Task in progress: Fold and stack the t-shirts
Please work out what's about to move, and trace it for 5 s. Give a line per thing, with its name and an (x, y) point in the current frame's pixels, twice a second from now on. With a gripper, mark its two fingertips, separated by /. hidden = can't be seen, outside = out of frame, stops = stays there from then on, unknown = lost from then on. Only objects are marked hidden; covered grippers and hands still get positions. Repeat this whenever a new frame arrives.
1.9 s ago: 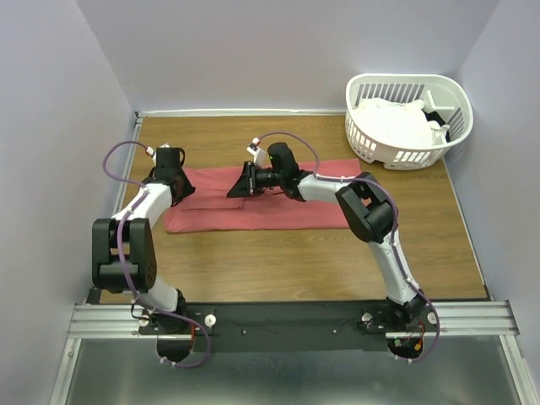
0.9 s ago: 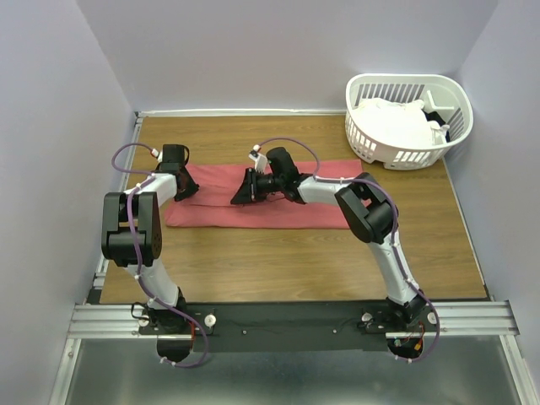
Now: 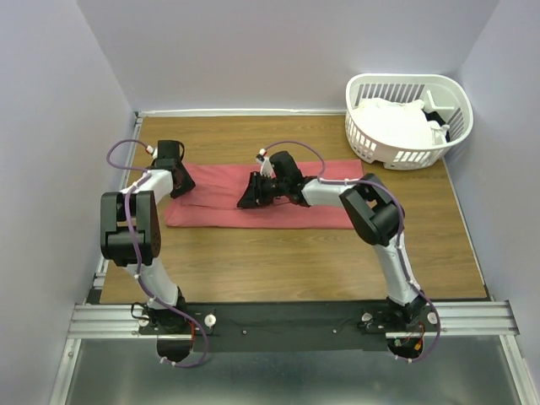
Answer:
red t-shirt: (267, 196) (267, 196) (273, 202) (264, 215) (260, 221) (260, 221) (260, 221) (261, 218) (273, 206) (276, 202) (276, 202)
robot's left gripper: (183, 192)/(190, 188) (195, 180)/(208, 175) (206, 196)/(218, 192) (214, 170)/(226, 168) (229, 153)/(242, 153) (182, 130)/(199, 124) (180, 191)/(196, 186) (181, 188)/(197, 183) (189, 190)/(204, 186) (218, 223)/(233, 220) (234, 252)/(249, 250)
robot's right gripper: (238, 206)/(242, 207) (283, 201)/(297, 197) (300, 219)/(314, 214) (241, 270)/(254, 261) (253, 236)/(266, 230) (255, 174)/(259, 173) (234, 177)/(236, 177) (240, 175)/(242, 175) (261, 162)/(269, 160) (293, 200)/(304, 199) (320, 262)/(331, 263)

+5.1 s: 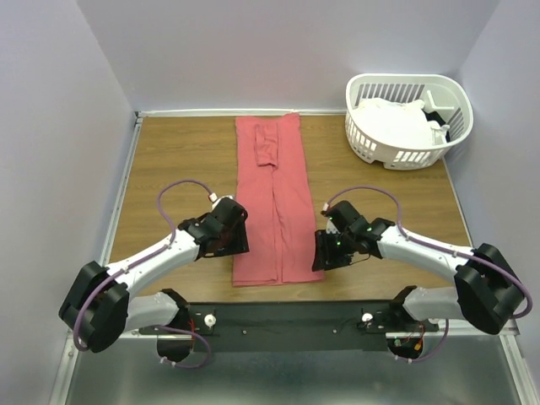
robot's left gripper: (232, 251)/(248, 249) (214, 227)/(230, 222) (194, 213)/(209, 207) (195, 213)/(210, 207) (196, 212)/(210, 206) (198, 213)/(213, 207) (213, 224)/(228, 219) (227, 249)/(242, 247) (227, 257)/(244, 255) (230, 266)/(246, 265) (237, 279)/(249, 278)
robot's right gripper: (313, 268)/(324, 267) (279, 275)/(289, 272) (281, 274)/(288, 272) (284, 275)/(285, 275) (284, 273)/(284, 273) (287, 280)/(287, 280) (282, 276)/(293, 272) (319, 275)/(333, 275) (316, 279)/(319, 279) (321, 278)/(321, 278) (326, 277)/(326, 277)

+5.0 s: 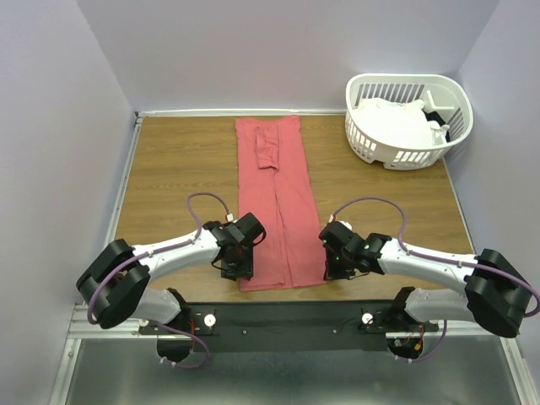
red t-shirt: (278, 205) (278, 205) (278, 206) (280, 213) (277, 193) (277, 182) stops
robot's left gripper: (237, 279)/(249, 278) (243, 283)/(249, 283) (249, 285)/(249, 285) (254, 292)/(254, 292) (250, 234)/(250, 234) (242, 194)/(242, 194) (240, 187)/(240, 187) (241, 187)/(241, 187) (231, 187)/(247, 183) (265, 200)/(265, 200) (267, 218)/(267, 218)
robot's right gripper: (326, 277)/(326, 277) (326, 276)/(326, 276) (326, 279)/(326, 279) (324, 284)/(324, 284) (323, 224)/(323, 224) (322, 186)/(322, 186) (316, 177)/(316, 177) (316, 180)/(316, 180) (311, 180)/(318, 179) (288, 187)/(288, 187) (281, 197)/(281, 197)

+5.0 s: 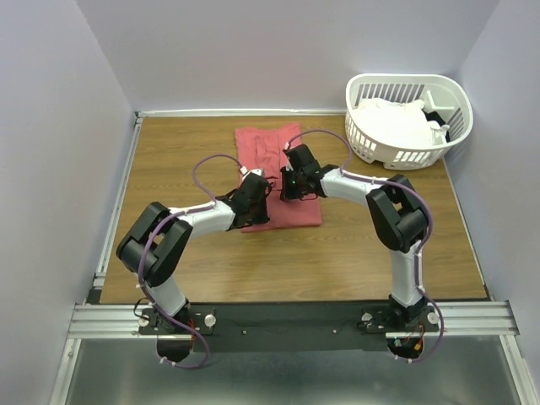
red t-shirt: (276, 179) (271, 184) (268, 195) (267, 200) (268, 200) (271, 201) (276, 204) stops
robot's left gripper: (267, 218)/(267, 218) (263, 227)/(263, 227) (250, 236)/(251, 236) (235, 202)/(236, 202) (241, 223)/(244, 222) (244, 245)/(244, 245) (241, 236)/(251, 233) (232, 241)/(253, 237) (232, 248)/(253, 244) (233, 253)/(252, 250) (238, 260)/(250, 259)
robot's right gripper: (281, 197)/(281, 197) (275, 177)/(275, 176) (286, 182)/(287, 182) (291, 191)/(292, 191) (295, 231)/(297, 232) (309, 241)/(310, 242) (311, 238)/(319, 241) (324, 249)/(338, 250) (323, 250)/(333, 250) (325, 250)/(325, 250) (324, 250)/(324, 250)

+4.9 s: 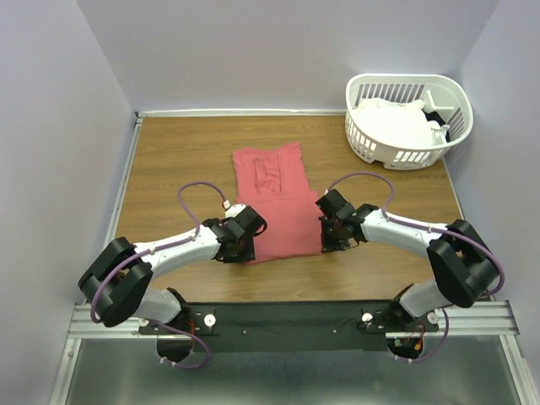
red t-shirt: (278, 204) (278, 204) (279, 237) (280, 237) (280, 225) (276, 213) (273, 204) (273, 201) (268, 197) stops
robot's left gripper: (237, 259)/(250, 258) (249, 259)/(251, 259) (258, 296)/(258, 296) (256, 289)/(256, 289) (244, 246)/(244, 246) (232, 215)/(232, 215) (226, 191)/(226, 191) (230, 187)/(230, 187) (211, 191)/(229, 186) (234, 185)/(240, 184) (229, 178)/(234, 175)
robot's right gripper: (324, 250)/(324, 250) (323, 250)/(323, 250) (324, 286)/(324, 286) (335, 270)/(335, 270) (333, 223)/(333, 223) (322, 193)/(322, 193) (314, 173)/(314, 173) (311, 174)/(311, 174) (308, 171)/(319, 169) (283, 165)/(289, 166) (280, 165)/(285, 166)

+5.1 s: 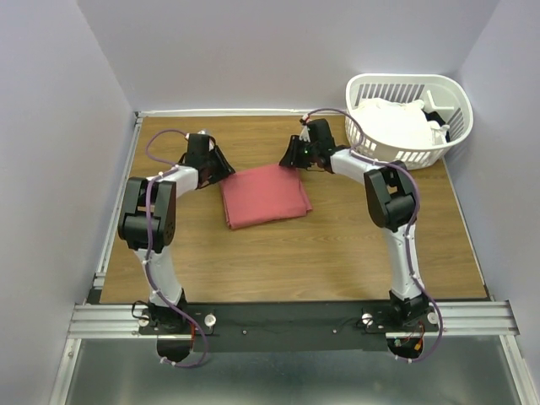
red t-shirt: (265, 196) (265, 195) (263, 195) (264, 195) (264, 195) (264, 195) (264, 195) (265, 197) (284, 198) (346, 198) (391, 203)
robot's left gripper: (227, 175)/(234, 171) (238, 192)/(246, 189) (236, 223)/(241, 221) (203, 187)/(223, 181) (179, 180)/(203, 175) (175, 179)/(200, 173) (175, 179)/(199, 173) (174, 179)/(198, 173) (173, 180)/(198, 174) (176, 181)/(200, 176) (179, 182)/(204, 178)
robot's right gripper: (281, 164)/(286, 165) (288, 193)/(293, 194) (298, 209)/(302, 211) (251, 193)/(255, 194) (249, 206)/(254, 211) (286, 183)/(301, 184) (290, 193)/(307, 191) (287, 200)/(293, 199) (314, 204)/(314, 204) (383, 206)/(383, 206) (423, 210)/(423, 210)

